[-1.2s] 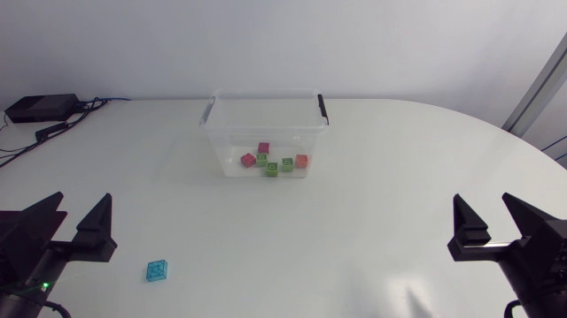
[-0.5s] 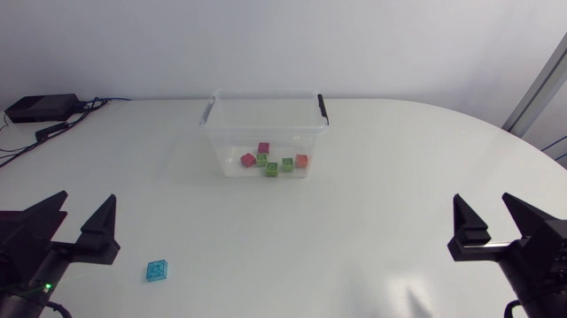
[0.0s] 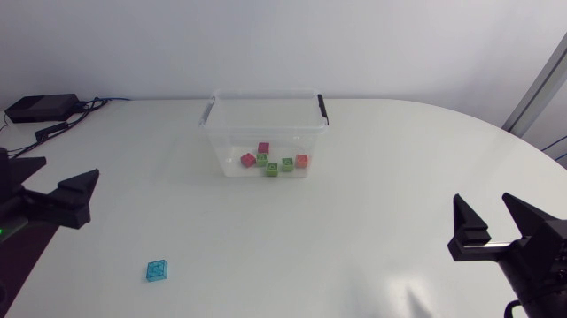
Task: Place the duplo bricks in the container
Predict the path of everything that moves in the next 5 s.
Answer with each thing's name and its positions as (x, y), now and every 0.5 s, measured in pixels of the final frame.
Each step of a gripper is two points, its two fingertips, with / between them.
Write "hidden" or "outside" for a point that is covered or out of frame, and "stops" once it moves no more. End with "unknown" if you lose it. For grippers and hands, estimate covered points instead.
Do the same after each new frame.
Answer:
translucent blue duplo brick: (157, 270) (157, 270) (157, 270) (157, 270) (157, 270) hidden hidden hidden (235, 164) stops
left gripper: (45, 159)/(97, 170) (110, 201)/(140, 234) (124, 221)/(148, 253) (138, 240)/(156, 273) (149, 251)/(163, 281) (148, 228)/(162, 247) (133, 185)/(155, 201) (108, 127)/(145, 148) (83, 70)/(134, 95) (22, 117)/(80, 130) (19, 162)/(75, 167)

